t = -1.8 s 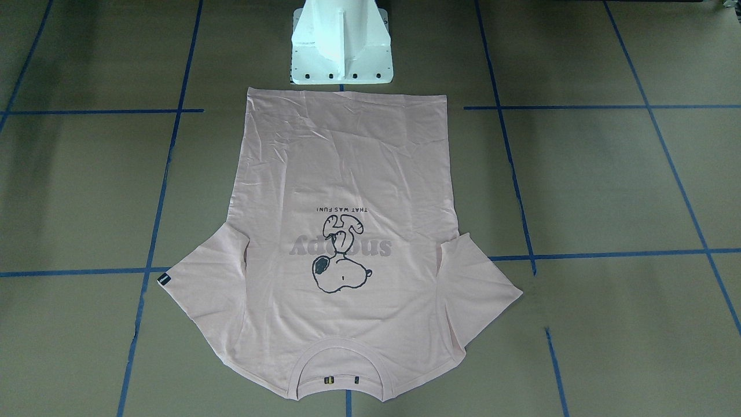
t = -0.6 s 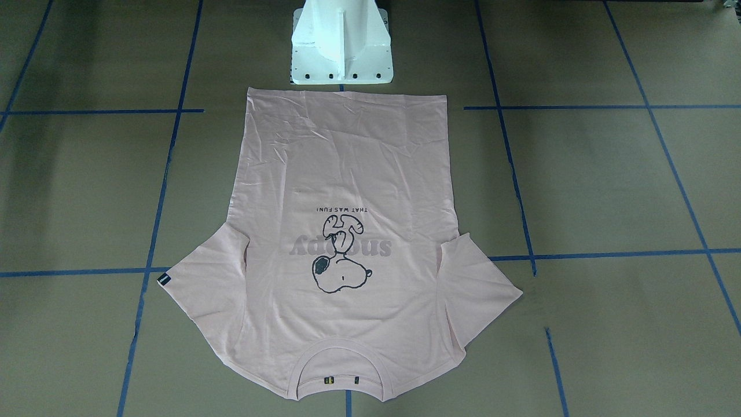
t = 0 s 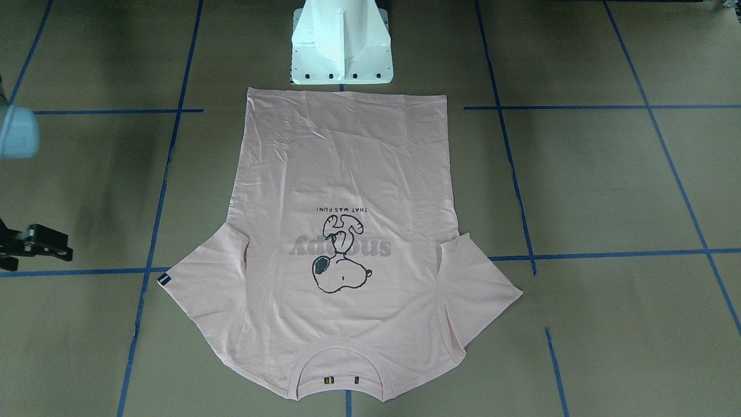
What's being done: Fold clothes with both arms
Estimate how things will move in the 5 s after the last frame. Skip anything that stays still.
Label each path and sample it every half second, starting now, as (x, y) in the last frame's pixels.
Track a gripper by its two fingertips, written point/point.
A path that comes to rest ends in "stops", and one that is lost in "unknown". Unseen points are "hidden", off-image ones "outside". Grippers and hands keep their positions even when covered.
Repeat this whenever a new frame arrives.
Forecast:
robot's left gripper: outside outside outside outside outside outside outside outside outside/(713, 171) (635, 239)/(593, 231) (567, 286)/(527, 282)
robot's right gripper: (67, 255)/(16, 265) (161, 292)/(119, 288) (183, 292)/(144, 285) (180, 291)/(151, 286) (173, 290)/(158, 287) (175, 286)/(174, 285) (226, 286)/(225, 286) (270, 304)/(265, 303) (281, 301)/(246, 295) (227, 240)/(186, 237) (201, 209)/(161, 208)

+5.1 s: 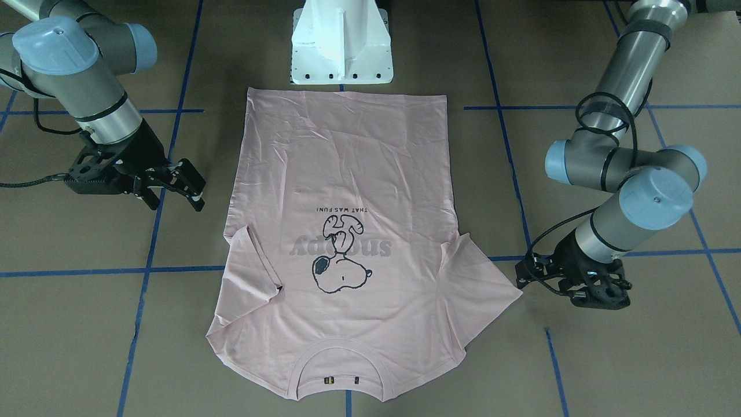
robot's left gripper: (560, 290)/(521, 286) (536, 293)/(509, 290) (529, 293)/(508, 291) (515, 293)/(515, 293) (495, 288)/(494, 288) (432, 286)/(432, 286) (419, 310)/(419, 310) (409, 266)/(385, 264) (415, 202)/(382, 196) (420, 196)/(392, 190) (440, 185)/(408, 181)
robot's right gripper: (201, 209)/(160, 208) (203, 209)/(162, 208) (204, 209)/(163, 208) (204, 208)/(163, 208) (206, 208)/(165, 208) (213, 206)/(172, 208) (220, 203)/(179, 206) (239, 190)/(201, 192) (262, 129)/(229, 128) (272, 96)/(243, 93) (267, 94)/(242, 86)

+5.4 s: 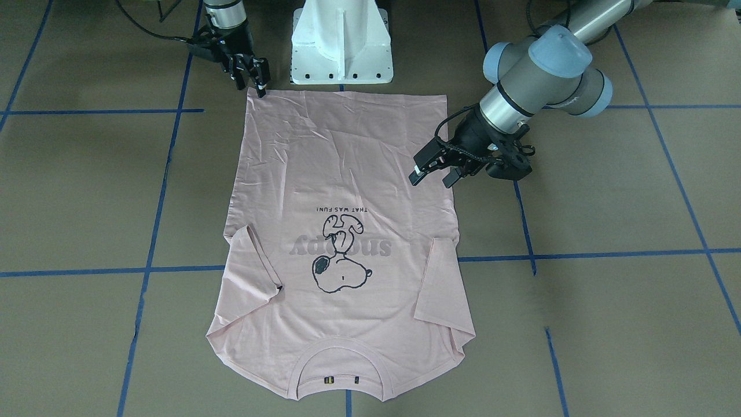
pink Snoopy T-shirt: (343, 244) (343, 244) (343, 244) (343, 244) (343, 244) (343, 244) (343, 244) (343, 239) (344, 230) (345, 227) (347, 245)
robot's left gripper: (443, 187)/(411, 184) (443, 187)/(412, 184) (444, 185)/(414, 183) (442, 140)/(413, 142) (449, 111)/(422, 116) (453, 101)/(429, 108) (448, 101)/(432, 105) (444, 102)/(436, 104) (435, 95)/(435, 95) (425, 56)/(424, 56) (434, 102)/(433, 102)
robot's right gripper: (262, 97)/(242, 90) (258, 98)/(246, 93) (254, 94)/(254, 94) (255, 93)/(254, 93) (254, 95)/(254, 94) (253, 95)/(253, 95) (254, 95)/(253, 95) (253, 96)/(253, 95) (252, 94)/(252, 94) (233, 78)/(233, 78) (244, 139)/(244, 139)

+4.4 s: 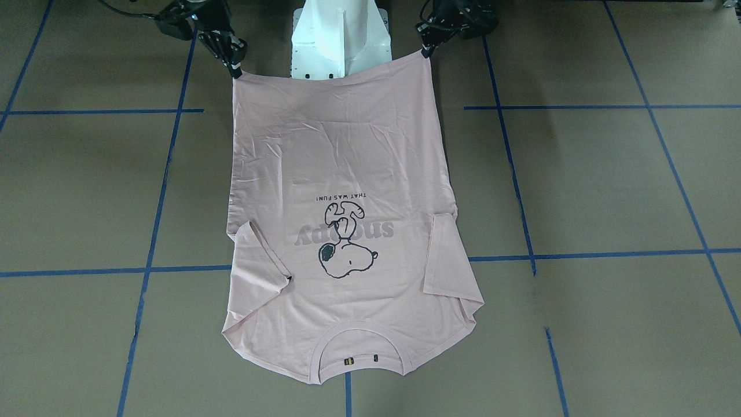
pink Snoopy T-shirt: (345, 224) (347, 242) (349, 260) (350, 271) (350, 276) stops
robot's left gripper: (425, 59)/(425, 59) (430, 87)/(430, 87) (456, 185)/(456, 185) (487, 241)/(487, 242) (485, 286)/(485, 287) (483, 305)/(482, 305) (484, 307)/(476, 309) (484, 308)/(476, 311) (487, 303)/(478, 305) stops
robot's right gripper: (238, 78)/(238, 78) (239, 118)/(239, 118) (242, 223)/(241, 223) (224, 292)/(223, 291) (232, 329)/(231, 329) (230, 332)/(229, 332) (233, 335)/(227, 332) (233, 339)/(222, 334) (258, 260)/(233, 252) (255, 225)/(229, 216) (244, 216)/(220, 207)

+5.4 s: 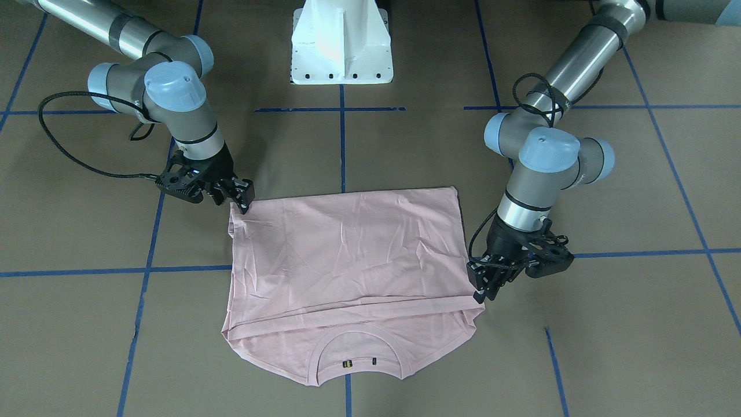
pink Snoopy T-shirt: (350, 279) (349, 278) (349, 276) (327, 236) (301, 186) (295, 166) stops
robot's left gripper: (487, 301)/(477, 304) (487, 301)/(476, 304) (486, 300)/(475, 303) (483, 299)/(472, 301) (476, 275)/(465, 276) (460, 229)/(448, 231) (437, 161)/(422, 165) (421, 145)/(406, 150) (419, 149)/(405, 154) (421, 152)/(408, 157) (418, 157)/(418, 157)
robot's right gripper: (245, 212)/(222, 204) (239, 209)/(232, 206) (236, 201)/(235, 201) (239, 153)/(238, 152) (248, 75)/(247, 75) (258, 44)/(244, 42) (246, 86)/(215, 78) (224, 128)/(192, 120) stops

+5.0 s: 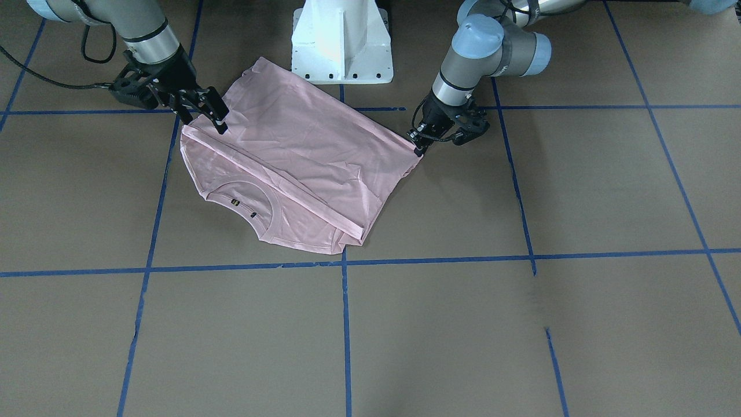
pink Snoopy T-shirt: (295, 162) (312, 179) (328, 200) (343, 223) (357, 242) stops
robot's left gripper: (418, 156)/(417, 157) (427, 182)/(426, 182) (439, 277)/(439, 277) (445, 335)/(442, 336) (467, 303)/(451, 307) (472, 296)/(456, 300) (475, 295)/(459, 299) (475, 295)/(459, 299) (476, 295)/(460, 299) (475, 295)/(460, 299) (470, 289)/(455, 294)
robot's right gripper: (224, 132)/(191, 124) (229, 133)/(197, 126) (230, 136)/(197, 128) (253, 139)/(220, 132) (300, 135)/(271, 126) (314, 137)/(290, 128) (317, 139)/(291, 129) (318, 146)/(293, 135) (315, 148)/(295, 139) (308, 145)/(303, 143) (306, 143)/(306, 143)

